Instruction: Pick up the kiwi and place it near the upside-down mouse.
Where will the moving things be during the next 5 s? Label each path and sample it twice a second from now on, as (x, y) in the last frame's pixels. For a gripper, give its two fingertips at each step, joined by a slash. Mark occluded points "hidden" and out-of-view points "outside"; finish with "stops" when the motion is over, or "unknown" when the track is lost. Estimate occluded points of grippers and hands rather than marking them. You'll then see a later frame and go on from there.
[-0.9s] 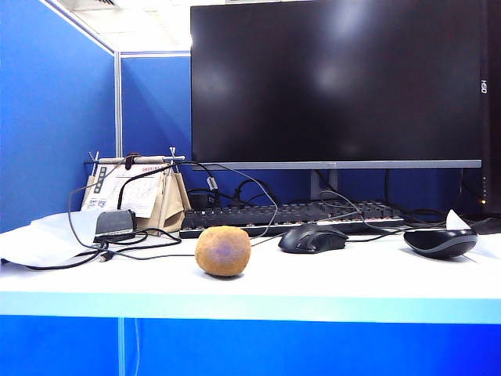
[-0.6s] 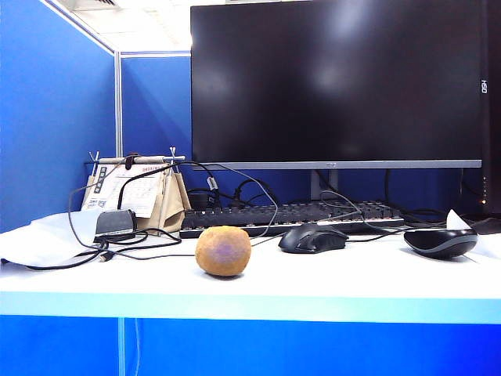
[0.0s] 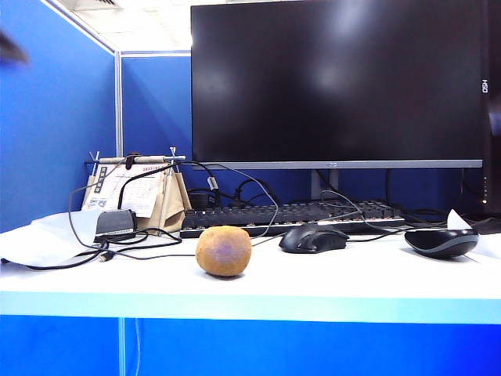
brown kiwi: (223, 251) (223, 251) (223, 251) (223, 251) (223, 251) (223, 251) (223, 251) (223, 251) (228, 251) (252, 219) (286, 162)
robot's left gripper: (31, 69)/(32, 68) (57, 148)/(58, 148) (91, 93)/(92, 92) (92, 92)/(93, 91) (89, 95)/(90, 95) (87, 99)/(88, 98) (81, 110)/(82, 110) (76, 112)/(77, 111) (80, 107)/(81, 106) (80, 107)/(81, 106) (86, 96)/(87, 95)
robot's right gripper: (497, 117)/(497, 118) (468, 63)/(477, 70) (352, 27)/(384, 54) (210, 115)/(257, 140) (184, 202)/(231, 219) (189, 255)/(239, 265) (175, 247)/(223, 259) (165, 256)/(215, 268) (178, 264)/(219, 271) (202, 262)/(231, 266) (252, 165)/(278, 171)

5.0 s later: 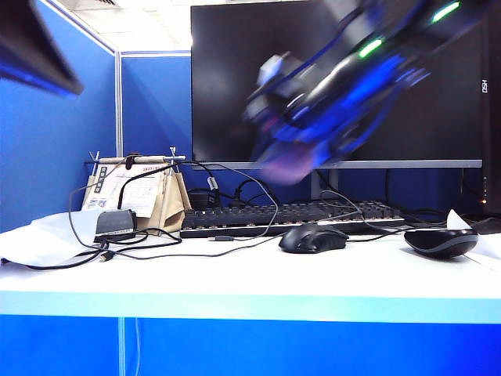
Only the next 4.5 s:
brown kiwi: (287, 161) (404, 172) (473, 195) (483, 226) (479, 249) stops
robot's left gripper: (87, 95)/(88, 95) (100, 75)/(101, 74) (101, 73)/(102, 72) (103, 69)/(104, 68) (103, 69)/(104, 68) (103, 69)/(104, 68) (56, 51)/(57, 50) outside outside outside
robot's right gripper: (254, 162)/(280, 169) (375, 166)/(403, 171) (447, 213)/(478, 217) (446, 254)/(477, 259) (436, 258)/(480, 266) (434, 251)/(492, 259) (469, 92)/(497, 96) outside outside outside

